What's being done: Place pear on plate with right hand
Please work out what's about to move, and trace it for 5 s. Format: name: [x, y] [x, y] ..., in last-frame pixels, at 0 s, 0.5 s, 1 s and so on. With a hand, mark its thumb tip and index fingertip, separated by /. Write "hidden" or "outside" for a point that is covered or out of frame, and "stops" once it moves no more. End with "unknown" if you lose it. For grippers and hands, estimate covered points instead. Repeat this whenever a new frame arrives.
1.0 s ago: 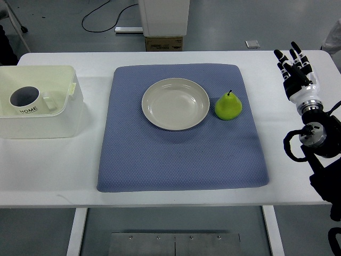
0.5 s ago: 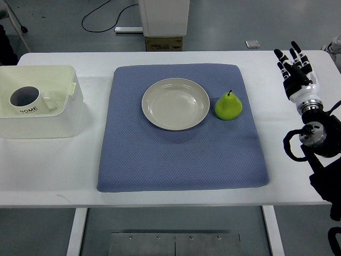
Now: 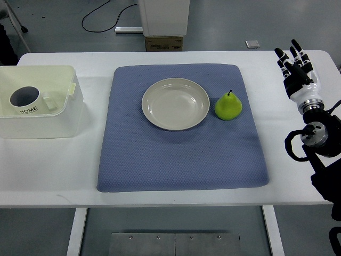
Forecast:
green pear: [228, 107] [228, 107] [228, 107] [228, 107] [228, 107] [228, 107] [228, 106] [224, 100] [220, 71] [194, 58] [176, 69]
black and white robot hand: [276, 49]/[293, 40] [269, 47]/[284, 37] [260, 56]/[276, 43] [240, 78]/[255, 58] [226, 93]/[241, 68] [221, 104]/[236, 79] [219, 112]/[233, 87] [215, 104]/[226, 82] [212, 75]/[224, 52] [186, 63]/[197, 39] [167, 76]/[175, 50]

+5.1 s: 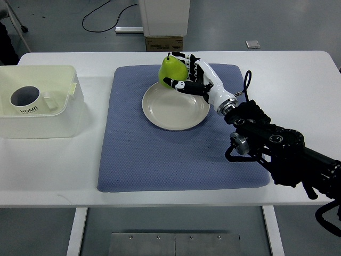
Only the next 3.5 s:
green pear: [173, 72] [173, 95] [181, 101] [186, 106] stops
black and white robot hand: [165, 79]/[172, 53] [165, 102]/[171, 76] [173, 109]/[178, 84] [171, 111]/[178, 80] [195, 99]/[203, 68] [218, 91]/[230, 61] [235, 72]/[253, 51] [234, 69]/[253, 51]

